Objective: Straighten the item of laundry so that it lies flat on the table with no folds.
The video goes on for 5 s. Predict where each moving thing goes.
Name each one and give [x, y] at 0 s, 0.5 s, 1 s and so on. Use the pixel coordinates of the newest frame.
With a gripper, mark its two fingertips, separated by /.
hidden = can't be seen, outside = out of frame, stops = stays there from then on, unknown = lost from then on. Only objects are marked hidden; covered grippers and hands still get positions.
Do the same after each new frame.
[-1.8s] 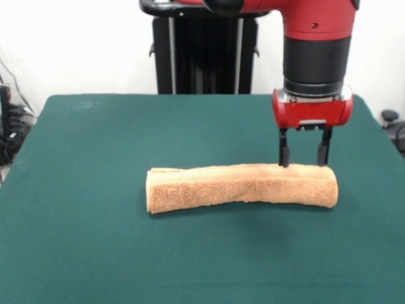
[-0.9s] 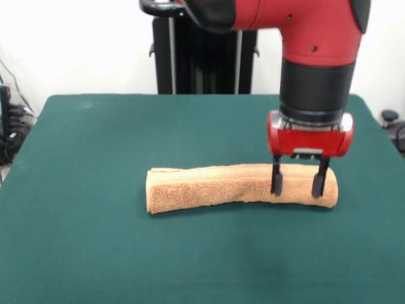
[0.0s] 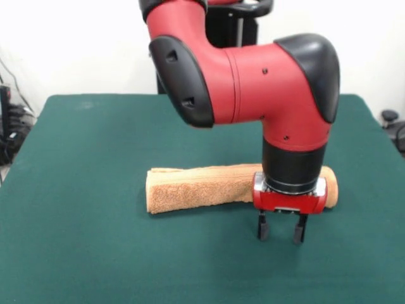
rolled orange towel: [240, 186] [240, 186] [240, 186] [240, 185] [240, 181] [238, 173] [235, 162] [231, 150] [229, 146] stops
gripper: [298, 244]/[271, 241] [293, 238]/[267, 235] [284, 218]/[259, 214] [286, 211]/[261, 208] [285, 204]/[261, 202] [285, 193]/[262, 191] [284, 177]/[262, 175] [282, 154]/[261, 153] [279, 139]/[258, 138] [281, 139]/[260, 138] [281, 131]/[260, 130]

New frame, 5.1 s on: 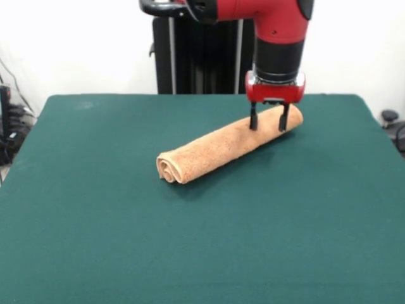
rolled orange towel: [228, 143] [230, 145] [231, 147] [231, 147] [231, 147] [231, 147] [231, 147] [231, 147] [231, 148] stops
gripper: [280, 131]/[259, 129] [237, 114]/[216, 111] [179, 100]/[162, 95] [190, 100]/[172, 96] [203, 99]/[184, 95] [201, 116]/[182, 112] [190, 130]/[170, 124] [183, 144]/[162, 138] [189, 161]/[168, 155] [194, 169]/[174, 163] [197, 173]/[177, 167]

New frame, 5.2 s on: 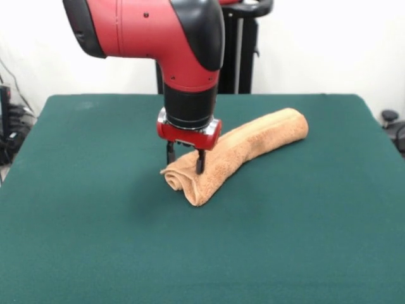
gripper: [198, 174]/[177, 168] [200, 176]/[179, 170] [200, 177]/[179, 171] [200, 177]/[179, 171] [200, 177]/[179, 171] [200, 177]/[179, 171] [199, 178]/[179, 172] [200, 181]/[179, 175] stops

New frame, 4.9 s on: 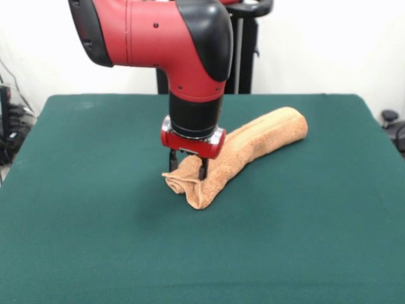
gripper: [200, 182]/[179, 176] [195, 180]/[190, 179] [195, 180]/[190, 179] [195, 179]/[190, 177] [195, 177]/[190, 176] [194, 171]/[189, 170] [194, 164]/[189, 163] [193, 161]/[188, 159] [197, 167]/[192, 165] [208, 181]/[187, 174] [207, 182]/[187, 175]

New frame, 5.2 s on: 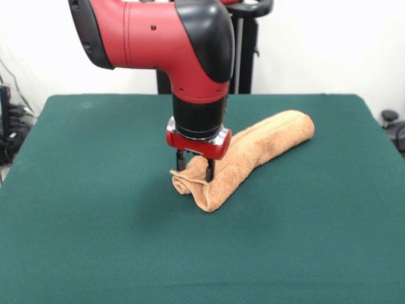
gripper: [207, 182]/[187, 175] [206, 180]/[186, 173] [190, 174]/[169, 167] [182, 174]/[162, 167] [191, 175]/[171, 168] [194, 176]/[173, 169] [193, 177]/[173, 170] [191, 176]/[171, 169] [182, 170]/[162, 163] [179, 165]/[160, 158] [183, 167]/[164, 160]

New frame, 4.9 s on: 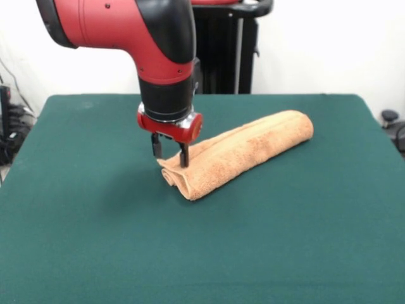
gripper: [182, 166]/[163, 159] [185, 174]/[166, 167] [185, 175]/[166, 168] [185, 175]/[166, 168] [185, 175]/[167, 168] [186, 175]/[167, 168] [184, 174]/[172, 170] [180, 173]/[179, 173] [180, 172]/[179, 172] [181, 167]/[181, 167] [182, 163]/[181, 162]

